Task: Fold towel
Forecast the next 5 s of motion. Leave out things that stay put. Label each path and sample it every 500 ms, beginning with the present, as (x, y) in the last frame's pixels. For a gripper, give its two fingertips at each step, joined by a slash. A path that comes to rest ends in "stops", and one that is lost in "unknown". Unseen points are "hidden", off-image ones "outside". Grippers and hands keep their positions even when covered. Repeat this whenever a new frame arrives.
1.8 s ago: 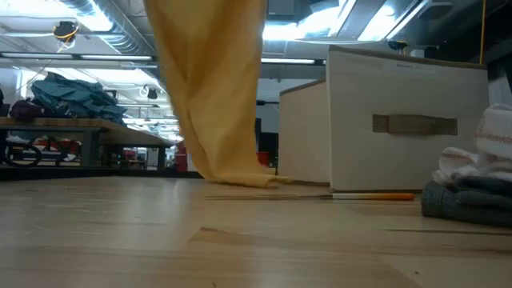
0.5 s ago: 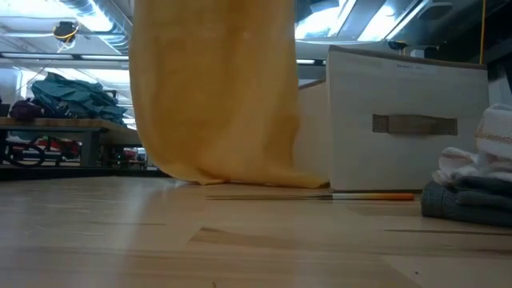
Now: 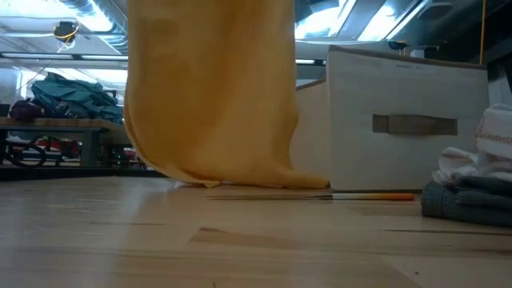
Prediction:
yellow towel: (211, 64) (202, 64) (198, 64) (198, 64) (197, 64) (185, 61) (196, 63) (203, 80) (208, 95) (212, 101) (212, 103)

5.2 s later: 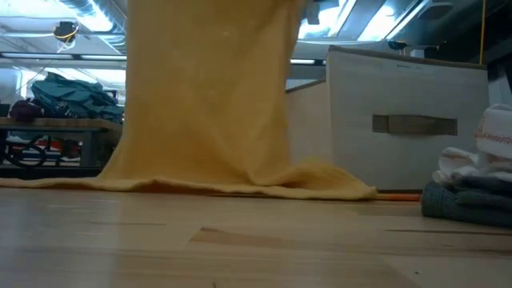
yellow towel: (210, 104) (213, 104) (216, 104) (205, 101) (188, 95) (184, 92) (190, 92) (208, 108) (196, 144) (196, 154) (198, 165)
beige fabric box: (408, 122) (408, 122) (408, 122) (408, 122) (408, 122) (408, 122) (408, 122) (408, 122) (406, 124) (394, 130) (387, 130)
robot's left gripper: outside outside outside outside outside outside outside outside (64, 64)/(64, 64) (86, 101)/(86, 101) (90, 129)/(90, 129)
robot's right gripper: outside (300, 2)/(300, 2) (294, 6)/(295, 6) outside outside outside outside (393, 28)/(393, 29) (322, 86)/(323, 87) (308, 103)/(309, 103) (312, 126)/(314, 126)

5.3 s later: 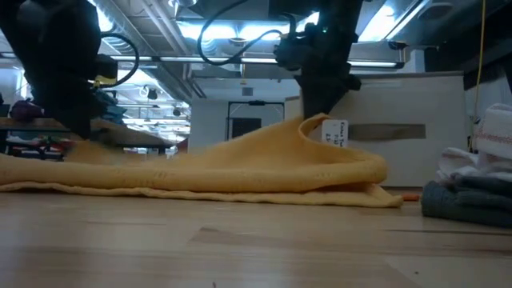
yellow towel: (200, 172) (199, 175) (196, 178) (195, 179) (176, 179) (148, 178) (148, 178) (148, 178) (136, 184) (118, 183) (100, 180)
thin tool with orange handle: (322, 197) (322, 197) (322, 197) (322, 197) (322, 197) (322, 197) (322, 197) (322, 197) (316, 200) (356, 209) (394, 214)
robot's left gripper: (83, 132)/(86, 136) (76, 132)/(89, 139) (77, 132)/(92, 138) (91, 160)/(102, 157) (12, 204)/(30, 206) (45, 167)/(60, 178) (181, 138)/(193, 129) (229, 151)/(243, 141) (177, 206)/(185, 190) outside outside
robot's right gripper: (308, 127)/(312, 128) (304, 126)/(315, 128) (305, 127)/(315, 127) (318, 129)/(324, 129) (318, 127)/(324, 131) (285, 102)/(289, 113) (288, 109)/(282, 107) (289, 110)/(282, 107) (292, 110)/(285, 108) stops

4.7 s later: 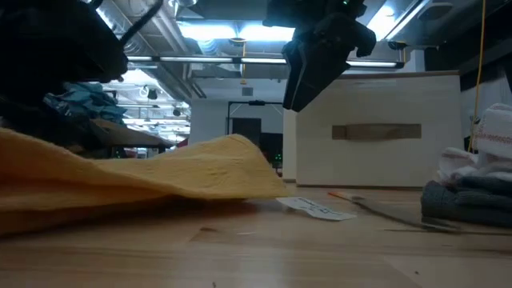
yellow towel: (112, 180) (92, 179) (108, 178) (108, 178) (108, 185) (106, 196) (103, 203) (101, 204) (100, 205) (108, 210) (100, 194)
thin tool with orange handle: (386, 214) (400, 214) stops
robot's right gripper: (293, 111)/(286, 109) (285, 103)/(277, 105) (286, 88)/(273, 96) (277, 59)/(254, 68) (214, 135)/(203, 130) (230, 218)/(218, 217) (184, 203)/(185, 208) (194, 82)/(191, 102) (269, 41)/(222, 74) (244, 230)/(211, 198) (216, 238)/(200, 209)

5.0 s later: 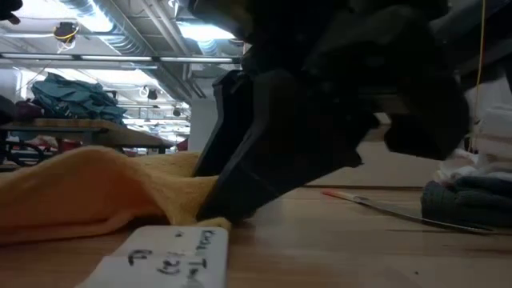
yellow towel: (100, 194) (96, 184) (102, 166) (108, 148) (126, 140) (144, 132) (148, 146) (166, 158) (172, 160) (152, 162) (150, 169)
robot's left gripper: outside outside outside outside outside outside (71, 97)/(71, 97) (108, 130)/(109, 130) (124, 135)/(124, 135) (120, 138)/(121, 138) (98, 146)/(107, 152)
robot's right gripper: (216, 238)/(200, 209) (204, 245)/(198, 223) (215, 251)/(213, 248) (245, 205)/(243, 204) outside (268, 69)/(267, 69) (242, 108)/(242, 108) (238, 137)/(239, 137) (241, 141)/(244, 138) stops

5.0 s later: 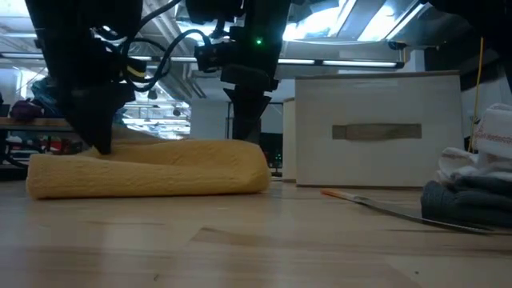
yellow towel: (150, 169) (150, 170) (150, 170) (148, 171) (147, 173) (146, 174) (146, 174) (151, 176) (141, 133) (129, 111) (126, 137)
robot's left gripper: (98, 146)/(107, 152) (97, 140)/(107, 143) (95, 133)/(99, 121) (68, 182)/(69, 180) (65, 199)/(65, 202) (61, 207)/(61, 209) (62, 208)/(62, 209) (44, 195)/(44, 195) outside outside (26, 75)/(26, 75)
robot's right gripper: (239, 142)/(244, 137) (251, 139)/(244, 135) (256, 135)/(243, 130) (243, 170)/(230, 155) (251, 202)/(236, 182) (237, 198)/(230, 186) (227, 194)/(223, 187) (257, 202)/(257, 202) (292, 118)/(292, 118) (222, 49)/(222, 49) (203, 86)/(204, 86)

